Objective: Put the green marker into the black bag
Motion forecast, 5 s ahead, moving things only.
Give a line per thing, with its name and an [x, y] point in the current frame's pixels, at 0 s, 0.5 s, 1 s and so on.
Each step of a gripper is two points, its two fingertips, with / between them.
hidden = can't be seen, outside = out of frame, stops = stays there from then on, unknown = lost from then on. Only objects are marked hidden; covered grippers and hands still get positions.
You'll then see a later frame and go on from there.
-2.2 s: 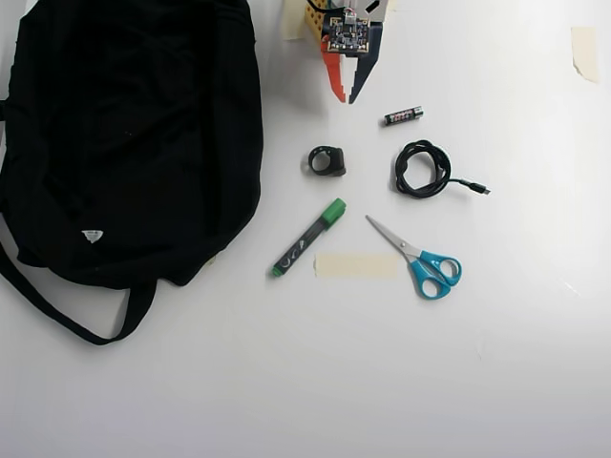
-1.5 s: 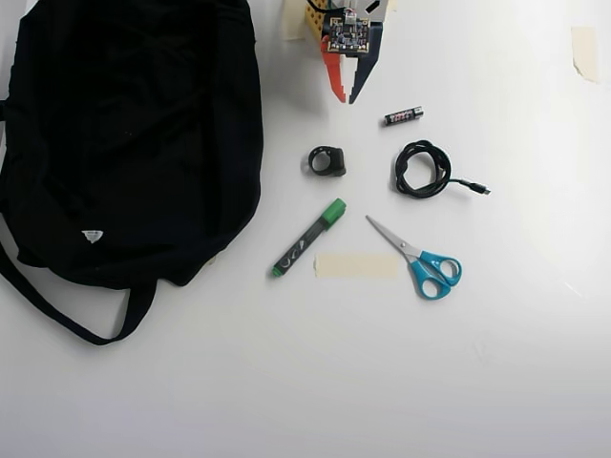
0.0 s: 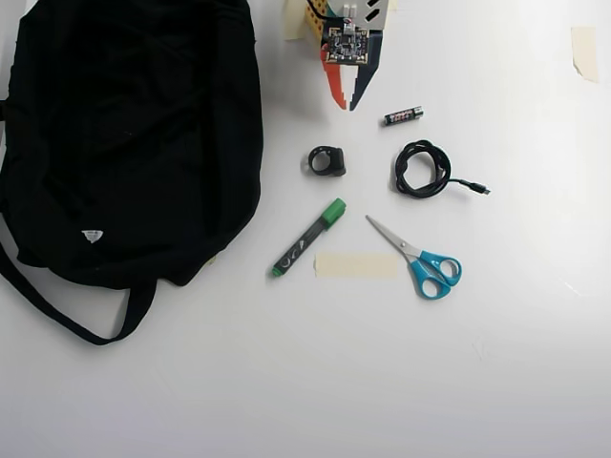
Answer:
gripper: [350, 113]/[349, 113] [365, 128]/[365, 128] [372, 148]/[372, 148] [380, 178]/[379, 178] [367, 225]/[367, 225] [357, 261]/[357, 261] [359, 261]/[358, 261] [372, 264]/[372, 264] [356, 230]/[356, 230] [354, 189]/[354, 189] [358, 175]/[358, 175]

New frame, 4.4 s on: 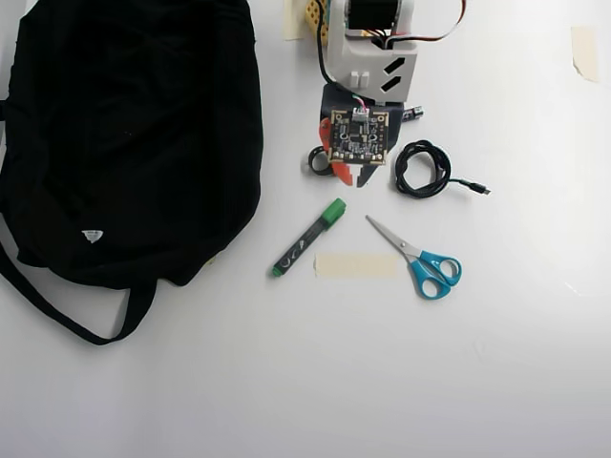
gripper: [355, 196]/[354, 196] [356, 176]/[356, 176] [359, 175]/[358, 175] [358, 180]/[337, 189] [356, 185]/[335, 192] [356, 209]/[327, 219] [355, 222]/[326, 230] [348, 231]/[321, 238] [325, 236]/[297, 240] [333, 246]/[305, 252] [332, 243]/[304, 249]

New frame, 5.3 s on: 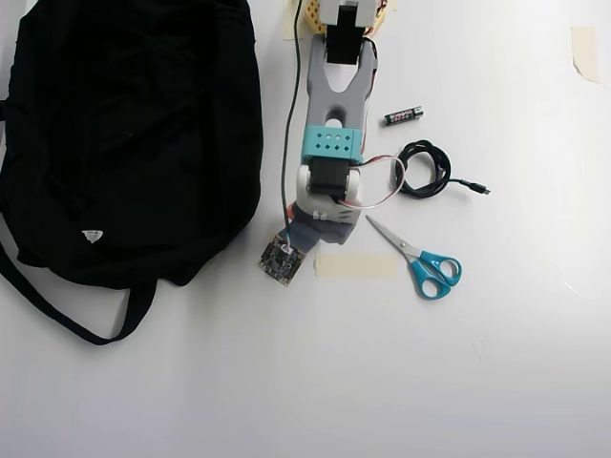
gripper: [328, 246]/[301, 251] [324, 253]/[297, 259] [324, 253]/[296, 259] [322, 256]/[295, 262] [321, 261]/[294, 266] [321, 261]/[302, 265] [326, 254]/[307, 258] [326, 252]/[312, 255] [326, 252]/[313, 255] [326, 251]/[319, 252] [326, 251]/[320, 252]

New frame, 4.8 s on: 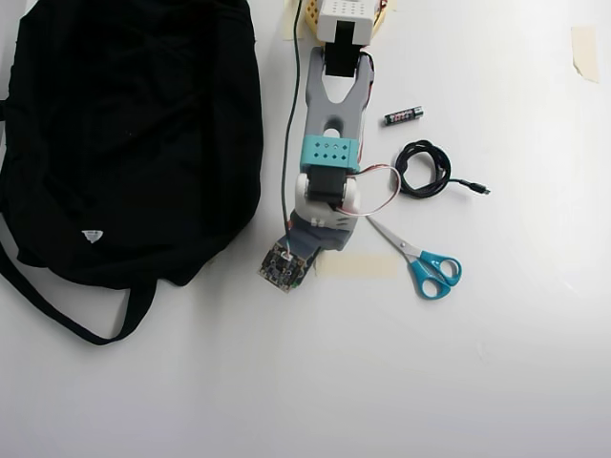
green marker: [320, 243] [321, 242] [322, 241] [324, 240] [329, 238] [336, 231] [345, 221] [354, 210] [355, 175] [320, 147] [262, 129]
gripper: [326, 251]/[320, 252] [328, 251]/[322, 252] [334, 241]/[328, 242] [335, 238]/[329, 239] [335, 242]/[329, 244] [352, 243]/[346, 246] [358, 234]/[353, 238] [361, 226]/[355, 230] [362, 193]/[355, 196] [352, 165]/[345, 167] [276, 152]/[269, 152]

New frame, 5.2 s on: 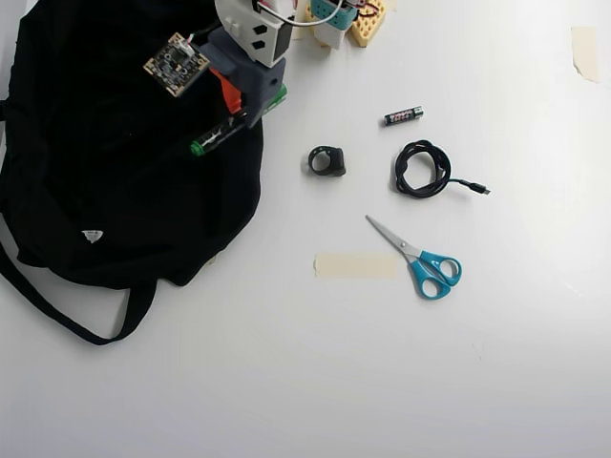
green marker: [239, 121] [152, 54] [146, 86] [148, 97] stops
gripper: [240, 135]/[233, 134] [131, 58]/[125, 52] [125, 64]/[108, 46] [291, 174]/[291, 174] [318, 165]/[318, 165] [354, 121]/[354, 121] [356, 105]/[356, 105] [353, 109]/[353, 110] stops

